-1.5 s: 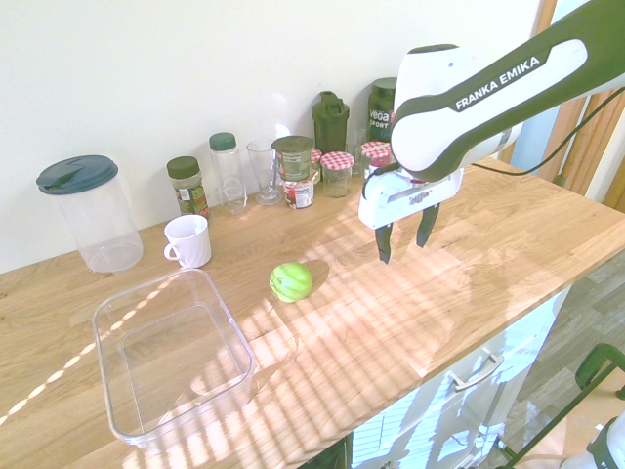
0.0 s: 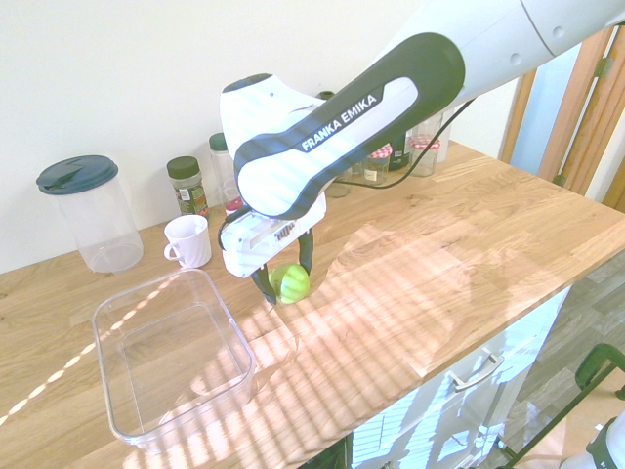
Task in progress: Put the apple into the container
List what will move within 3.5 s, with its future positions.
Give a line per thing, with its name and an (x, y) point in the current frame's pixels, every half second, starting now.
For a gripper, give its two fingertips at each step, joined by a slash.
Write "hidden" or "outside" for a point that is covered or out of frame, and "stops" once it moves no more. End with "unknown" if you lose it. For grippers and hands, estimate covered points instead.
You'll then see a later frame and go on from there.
green apple: (290, 282) (291, 281) (261, 277) (181, 293) (166, 340) (176, 343) stops
robot gripper: (274, 304)/(306, 277) (276, 307)/(305, 280) (248, 303)/(277, 276) (166, 324)/(203, 292) (155, 371)/(190, 336) (162, 371)/(198, 336) (177, 338)/(220, 302) (240, 241)/(283, 218)

